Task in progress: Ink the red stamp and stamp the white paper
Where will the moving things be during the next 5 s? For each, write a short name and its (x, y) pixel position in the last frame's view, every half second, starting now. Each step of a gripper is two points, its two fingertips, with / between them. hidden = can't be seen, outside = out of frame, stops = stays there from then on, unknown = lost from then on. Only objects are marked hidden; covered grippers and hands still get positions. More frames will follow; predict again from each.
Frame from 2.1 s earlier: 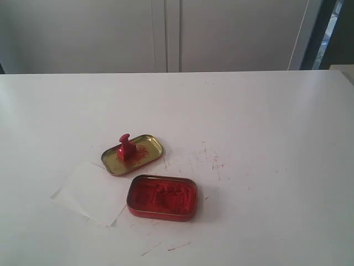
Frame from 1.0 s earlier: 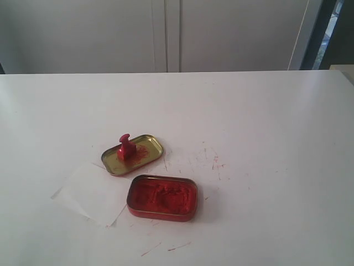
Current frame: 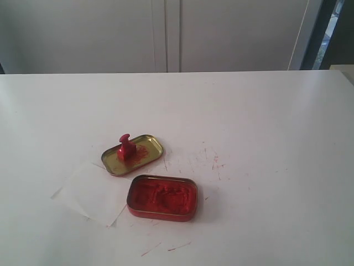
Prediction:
robot's left gripper: outside outside (18, 159)/(21, 159) (73, 142)/(74, 143) (106, 131)/(108, 131) (120, 131)/(122, 132) (123, 133)/(124, 134) (126, 124)/(127, 125) (123, 125)/(130, 129) (124, 136)/(137, 143) (124, 144)/(137, 151)

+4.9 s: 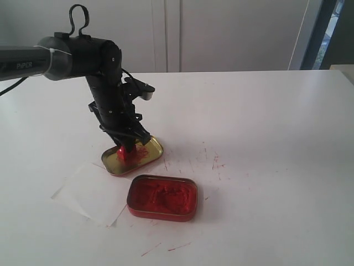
red stamp: (126, 149) (127, 149) (127, 145) (125, 131) (123, 139) (122, 153) (131, 168) (149, 178) (156, 185) (158, 189) (170, 196)
robot's left gripper: (124, 143)/(137, 150) (127, 146)/(133, 149) (127, 146)/(133, 149) (126, 129)/(132, 132) (118, 136)/(125, 139) (122, 143)/(129, 147) (129, 164)/(136, 170) (152, 172)/(158, 178) (166, 180)/(172, 186) (157, 178)/(162, 185) (173, 194)/(178, 201)

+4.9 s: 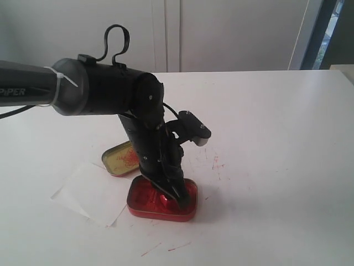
red stamp: (170, 196) (172, 197) (173, 197) (173, 197) (173, 197) (173, 197) (169, 199) (168, 194) (171, 187) (173, 184) (174, 184)
red ink tin: (162, 198) (162, 198) (162, 198) (162, 198) (162, 198) (162, 198) (158, 200) (158, 197) (160, 192) (162, 189) (163, 191)
robot's left gripper: (173, 192)/(178, 198) (174, 198)/(180, 204) (174, 203)/(179, 210) (174, 203)/(179, 210) (174, 203)/(179, 210) (174, 200)/(180, 206) (168, 199)/(173, 206) (172, 189)/(178, 195) (173, 188)/(179, 194) (176, 180)/(182, 186) (176, 180)/(183, 186)

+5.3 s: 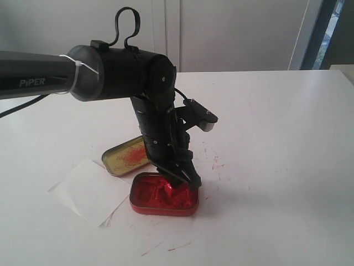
red stamp: (174, 184) (169, 181) (161, 177) (139, 174) (117, 175) (93, 178) (69, 180) (70, 179) (61, 178) (64, 178) (65, 181)
robot's left gripper: (176, 180)/(183, 186) (177, 180)/(183, 186) (166, 175)/(173, 180) (143, 171)/(149, 174) (118, 171)/(124, 175) (73, 177)/(81, 180) (66, 178)/(74, 181) (67, 178)/(75, 181) (60, 177)/(68, 180) (61, 177)/(69, 179) (63, 176)/(71, 178)

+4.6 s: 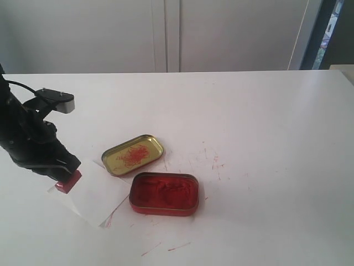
red stamp: (66, 178) (65, 182) (65, 185) (69, 181) (74, 174) (83, 182) (90, 187) stops
robot's left gripper: (62, 176)/(70, 179) (63, 176)/(71, 179) (62, 186)/(69, 188) (67, 179)/(75, 182) (70, 174)/(78, 176) (83, 182)/(90, 185) (89, 186)/(96, 189) (89, 191)/(96, 194) stops

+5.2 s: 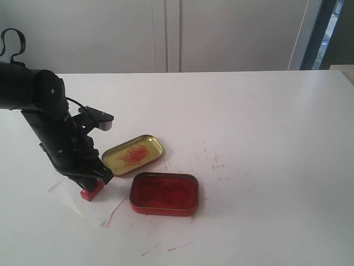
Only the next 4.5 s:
red stamp: (91, 186) (91, 186) (91, 186) (91, 186) (90, 181) (91, 178) (95, 178) (114, 178) (135, 184) (152, 194)
robot's left gripper: (89, 193)/(96, 196) (89, 193)/(96, 196) (89, 194)/(96, 197) (89, 189)/(96, 192) (89, 181)/(96, 184) (88, 177)/(96, 179) (89, 177)/(97, 180) (106, 178)/(113, 180) (143, 170)/(149, 171) (152, 192)/(157, 193)

